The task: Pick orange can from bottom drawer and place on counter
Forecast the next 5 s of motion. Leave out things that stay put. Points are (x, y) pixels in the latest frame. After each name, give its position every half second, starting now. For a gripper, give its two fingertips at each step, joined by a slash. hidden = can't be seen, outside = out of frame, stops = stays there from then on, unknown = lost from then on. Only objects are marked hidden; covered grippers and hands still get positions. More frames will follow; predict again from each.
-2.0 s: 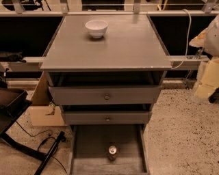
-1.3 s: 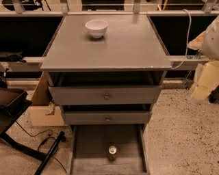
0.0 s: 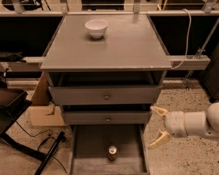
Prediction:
robot gripper: (151, 107)/(149, 147) (146, 112)/(142, 147) (145, 116)/(142, 150) (145, 121)/(146, 154) (145, 124)/(146, 157) (145, 127)/(144, 160) (139, 131)/(139, 163) (129, 135)/(130, 164) (120, 137)/(124, 165) (114, 141)/(118, 168) (107, 146)/(112, 167)

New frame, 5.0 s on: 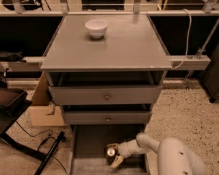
orange can: (111, 155) (111, 156) (111, 156) (116, 155) (129, 146) (133, 150) (136, 140) (138, 123) (151, 106) (166, 81) (176, 51)
robot gripper: (107, 146)/(112, 167) (107, 149)/(109, 162) (107, 150)/(108, 161) (112, 148)/(113, 160) (126, 137)/(124, 149) (129, 139)/(127, 153) (132, 127)/(128, 142) (135, 110)/(129, 123) (149, 93)/(142, 103) (163, 69)/(157, 76) (173, 39)/(168, 43)

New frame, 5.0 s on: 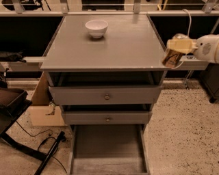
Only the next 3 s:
orange can: (176, 51) (173, 38) (160, 28) (141, 29) (134, 34) (132, 36) (132, 36)
robot gripper: (173, 39)/(168, 43) (171, 27)/(166, 31) (158, 18)/(153, 22) (139, 19)/(134, 24) (131, 25)/(126, 30) (129, 26)/(125, 32) (129, 26)/(125, 32)

